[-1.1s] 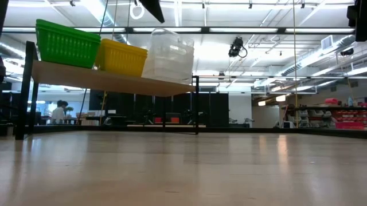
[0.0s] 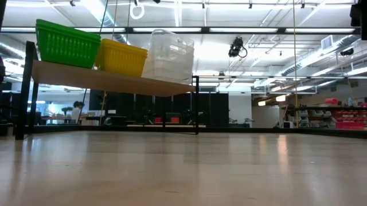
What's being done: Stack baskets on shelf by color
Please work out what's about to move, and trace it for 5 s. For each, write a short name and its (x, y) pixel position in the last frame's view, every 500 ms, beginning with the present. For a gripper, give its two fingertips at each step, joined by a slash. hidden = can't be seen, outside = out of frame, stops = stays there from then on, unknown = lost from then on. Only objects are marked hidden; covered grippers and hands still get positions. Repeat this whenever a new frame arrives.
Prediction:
robot's left gripper: (160, 1)/outside (163, 10)/(167, 1) (168, 32)/(171, 27) (170, 41)/(171, 39) (171, 42)/(172, 41) outside outside outside outside outside outside
robot's right gripper: outside outside outside outside/(365, 36) outside/(365, 36) outside/(347, 25) (299, 1)/(300, 8) outside outside outside outside

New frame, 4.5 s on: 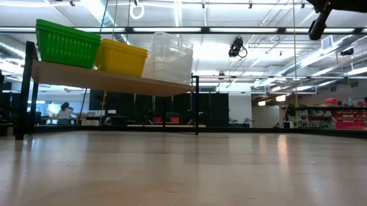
robot's right gripper: outside outside (273, 19)/(272, 19) (270, 24)/(270, 24) (266, 42)/(266, 43) stops

